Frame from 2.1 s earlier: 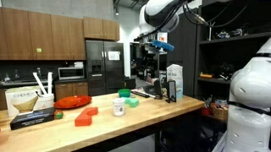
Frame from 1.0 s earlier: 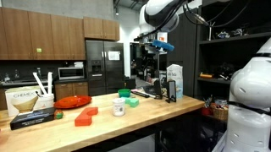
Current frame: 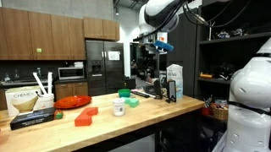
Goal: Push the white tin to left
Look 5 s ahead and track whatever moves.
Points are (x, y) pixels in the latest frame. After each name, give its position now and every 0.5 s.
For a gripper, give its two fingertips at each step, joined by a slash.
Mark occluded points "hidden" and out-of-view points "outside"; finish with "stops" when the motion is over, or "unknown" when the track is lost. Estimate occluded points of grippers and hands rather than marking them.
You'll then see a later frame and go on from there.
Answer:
gripper: (152, 79)/(143, 81) (153, 80)/(147, 82) (153, 80)/(148, 82) (154, 79)/(148, 81) (154, 80)/(148, 83) (156, 82)/(151, 85) (155, 82)/(151, 84) (143, 79)/(141, 83) (143, 83)/(143, 87) (146, 85)/(148, 90) (141, 93)/(142, 96)

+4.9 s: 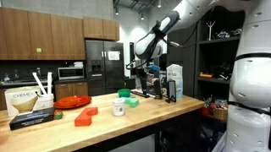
white tin: (119, 107) (119, 107) (119, 107) (119, 107) (119, 107) (119, 107) (115, 108) (111, 110) (108, 111) stops
gripper: (143, 92)/(145, 95) (133, 88)/(134, 91) (136, 83)/(138, 82) (137, 87)/(141, 85) (135, 100)/(139, 100) (128, 101)/(133, 101) (123, 102)/(129, 102) (118, 103)/(124, 103) (113, 102)/(118, 103) (123, 94)/(126, 96) (131, 91)/(133, 92)

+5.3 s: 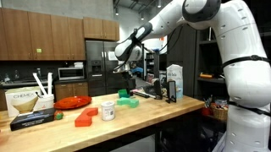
white tin: (108, 111) (108, 111) (108, 111) (107, 111) (102, 113) stops
gripper: (129, 95)/(132, 96) (126, 100)/(130, 100) (123, 102)/(128, 100) (116, 106)/(122, 105) (108, 108)/(115, 108) (103, 103)/(110, 106) (110, 96)/(116, 100) (115, 88)/(122, 90) (121, 88)/(129, 86) (125, 88)/(134, 84) (120, 92)/(131, 86)

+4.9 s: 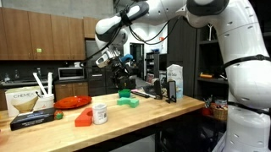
white tin: (100, 114) (100, 114) (100, 114) (100, 114) (100, 114) (100, 114) (97, 113) (91, 111) (89, 110) stops
gripper: (122, 91)/(132, 85) (118, 96)/(129, 89) (122, 101)/(132, 94) (123, 103)/(132, 94) (121, 102)/(131, 91) (113, 109)/(126, 99) (102, 115)/(117, 110) (94, 115)/(109, 115) (90, 115)/(105, 117) (92, 112)/(107, 115) (94, 112)/(109, 113)

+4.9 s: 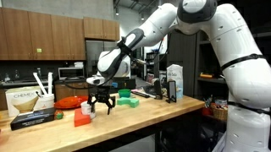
gripper: (93, 112)/(108, 114) (98, 106)/(112, 108) (100, 100)/(113, 103) (107, 99)/(119, 101) (111, 100)/(122, 103) (111, 101)/(119, 105) (111, 101)/(119, 106) (111, 98)/(116, 105) (114, 99)/(116, 107) (115, 100)/(114, 108) (115, 100)/(114, 109)

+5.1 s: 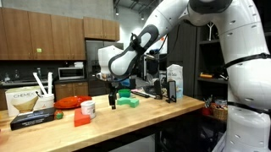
gripper: (115, 100)/(114, 109) (111, 99)/(110, 108) (112, 98)/(111, 107) (115, 99)/(112, 109) (117, 101)/(111, 111) (118, 102)/(110, 111) (119, 100)/(111, 110) (120, 97)/(112, 107) (121, 96)/(113, 107) (120, 96)/(112, 107) (116, 97)/(106, 106)

